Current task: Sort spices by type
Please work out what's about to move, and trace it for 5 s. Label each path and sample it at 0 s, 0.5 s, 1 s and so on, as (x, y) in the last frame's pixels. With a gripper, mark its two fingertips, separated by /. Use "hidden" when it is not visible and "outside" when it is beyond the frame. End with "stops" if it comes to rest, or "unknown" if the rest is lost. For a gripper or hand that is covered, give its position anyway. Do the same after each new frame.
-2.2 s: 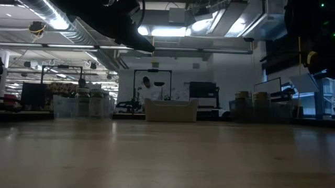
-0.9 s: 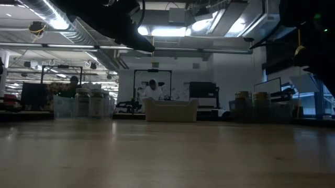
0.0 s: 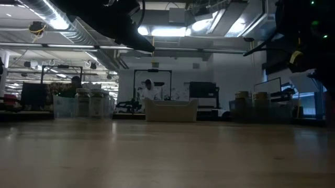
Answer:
red spice tin: (334, 109) (316, 94) (266, 67) (242, 62) (218, 57) (196, 55) (188, 73) (187, 92) (186, 100) (186, 105) (187, 106)
robot's left gripper: (153, 51)/(154, 50) (154, 51)/(154, 50) (153, 51)/(154, 51) (142, 48)/(143, 49) (137, 39)/(137, 40) (134, 43)/(136, 43) stops
robot's right gripper: outside (312, 87)/(322, 88) (262, 61)/(269, 64) (223, 50)/(230, 55) (210, 51)/(217, 55) (193, 50)/(201, 53) (185, 68)/(194, 71) (184, 90)/(193, 92) (183, 101)/(192, 102) (182, 103)/(191, 104) (182, 103)/(192, 104)

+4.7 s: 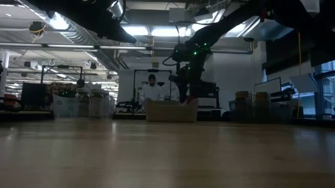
robot's right gripper: (182, 103)/(191, 104) (181, 103)/(193, 104) (180, 86)/(192, 87) (182, 55)/(191, 59) (193, 30)/(198, 37) (208, 3)/(209, 18) (264, 12)/(263, 24) outside outside outside outside

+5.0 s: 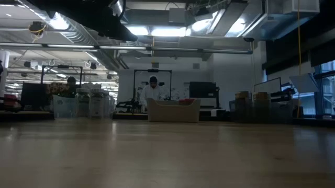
bagel sesame seasoning jar: hidden hidden hidden hidden hidden (292, 80) (236, 87) (226, 90) (216, 94) (206, 98) (206, 100)
robot's right gripper: outside outside outside outside outside (303, 66)/(296, 65) (241, 76)/(241, 76) (223, 77)/(228, 80) (212, 83)/(217, 86) (211, 86)/(216, 90) (210, 86)/(215, 89)

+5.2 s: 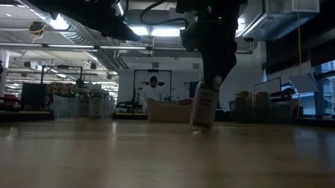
robot's left gripper: (138, 40)/(140, 40) (138, 40)/(140, 40) (148, 37)/(146, 33) (162, 45)/(161, 39) (185, 62)/(187, 54) (204, 54)/(209, 43) (203, 71)/(209, 65) (204, 78)/(210, 72) (205, 77)/(210, 71) (208, 85)/(214, 80) (209, 85)/(215, 80)
robot's right gripper: (208, 85)/(215, 90) (217, 65)/(224, 74) (244, 59)/(243, 64) (245, 89)/(247, 91) (236, 102)/(243, 102) (238, 105)/(243, 105) stops

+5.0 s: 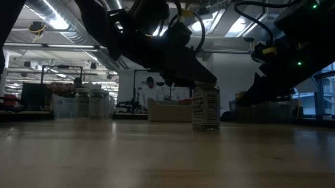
bagel sesame seasoning jar: (206, 103) (206, 103) (169, 91) (133, 79) (102, 71) (90, 76) (79, 81) (83, 89) (83, 97) (80, 102) (80, 103)
robot's left gripper: (209, 85)/(215, 80) (209, 86)/(214, 81) (189, 66)/(194, 62) (143, 52)/(148, 51) (102, 56)/(109, 56) (83, 67)/(92, 70) (83, 68)/(92, 72) (86, 70)/(95, 74) (86, 83)/(95, 86) (81, 91)/(90, 92) (83, 87)/(95, 89)

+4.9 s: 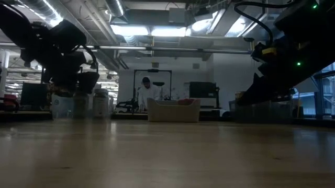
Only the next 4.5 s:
robot's left gripper: (80, 91)/(91, 93) (90, 68)/(100, 70) (113, 44)/(118, 39) (115, 40)/(121, 32) (131, 23)/(128, 3) (147, 7)/outside outside (69, 13)/outside outside outside
robot's right gripper: (237, 104)/(243, 104) (238, 104)/(243, 105) (238, 104)/(243, 105) (238, 104)/(243, 105) (237, 104)/(243, 104) (237, 103)/(243, 102) (227, 89)/(232, 89) (221, 76)/(225, 78) (217, 58)/(218, 69) (217, 57)/(218, 69)

